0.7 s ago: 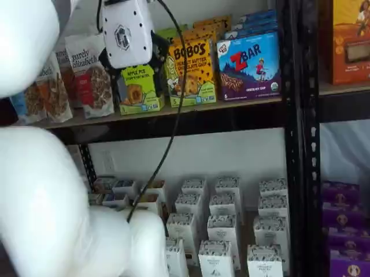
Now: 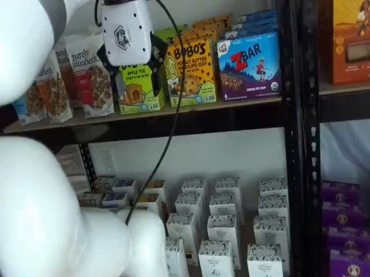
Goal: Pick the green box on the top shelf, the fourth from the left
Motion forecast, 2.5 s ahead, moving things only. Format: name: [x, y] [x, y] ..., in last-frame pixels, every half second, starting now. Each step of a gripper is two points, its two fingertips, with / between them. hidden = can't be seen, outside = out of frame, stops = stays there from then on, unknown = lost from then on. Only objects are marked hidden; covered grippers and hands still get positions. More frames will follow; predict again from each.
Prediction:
white gripper with black fingers: [117, 101]/[156, 96] [121, 91]/[157, 90] [121, 83]/[156, 81] [122, 81]/[156, 77] [120, 74]/[153, 71] [117, 65]/[149, 62]

